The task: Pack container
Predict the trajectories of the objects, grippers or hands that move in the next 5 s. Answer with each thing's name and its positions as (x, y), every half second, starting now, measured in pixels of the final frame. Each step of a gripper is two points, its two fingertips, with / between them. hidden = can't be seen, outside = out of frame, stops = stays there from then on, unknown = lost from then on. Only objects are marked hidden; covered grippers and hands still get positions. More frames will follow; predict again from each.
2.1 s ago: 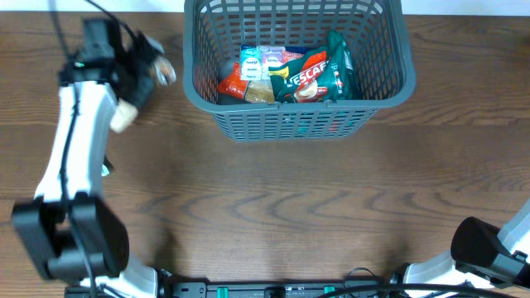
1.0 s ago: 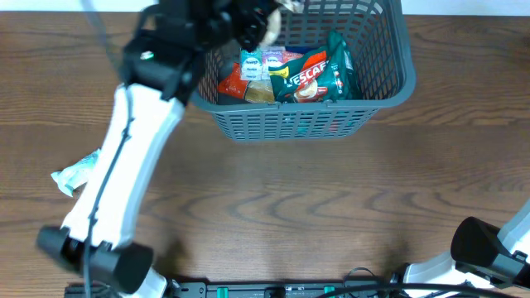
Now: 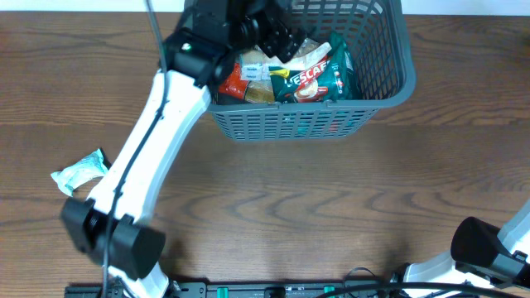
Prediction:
small light teal packet: (81, 171) (81, 171) (81, 171) (81, 171) hidden (81, 171) (81, 171) (79, 171) (65, 117) (69, 12) (189, 14)
robot's left gripper: outside/(308, 20) (53, 34)/(116, 22) (35, 72)/(94, 54) (47, 160)/(52, 112) (91, 185)/(80, 149) (81, 194)/(66, 161) (86, 191)/(76, 158) (87, 179)/(86, 176) (61, 107)/(61, 104) outside outside

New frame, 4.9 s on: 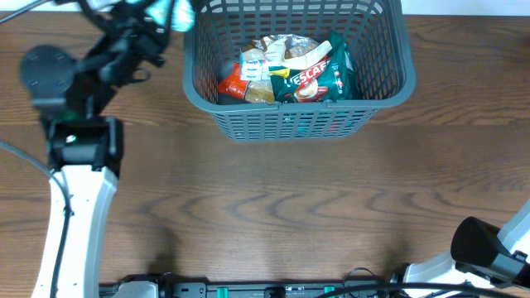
small light teal packet: (169, 12) (243, 17) (263, 23) (259, 55) (252, 96) (252, 102) (253, 108) stops
robot's left gripper: outside (255, 3)/(258, 4) (260, 30)/(263, 31) (241, 29)/(279, 47) (166, 11)/(219, 22) (55, 42)/(126, 38) (54, 43)/(125, 39) (55, 46)/(126, 43) (19, 142)/(97, 132) (92, 176)/(141, 164) (116, 173)/(158, 161)

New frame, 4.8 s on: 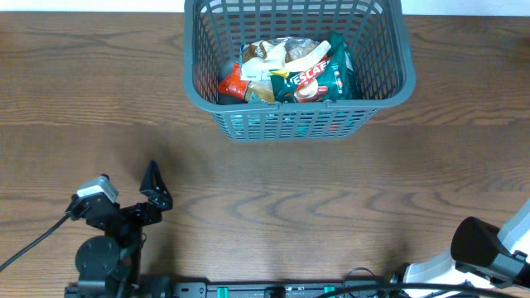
robot's left gripper: (109, 174)/(153, 162) (122, 174)/(163, 163) (125, 178)/(165, 167) (126, 181)/(165, 169) (126, 177)/(168, 169) (126, 173)/(172, 172) stops
robot's right gripper: outside outside outside outside outside outside outside outside (503, 121)/outside (403, 151)/(456, 152) (374, 168)/(419, 165)

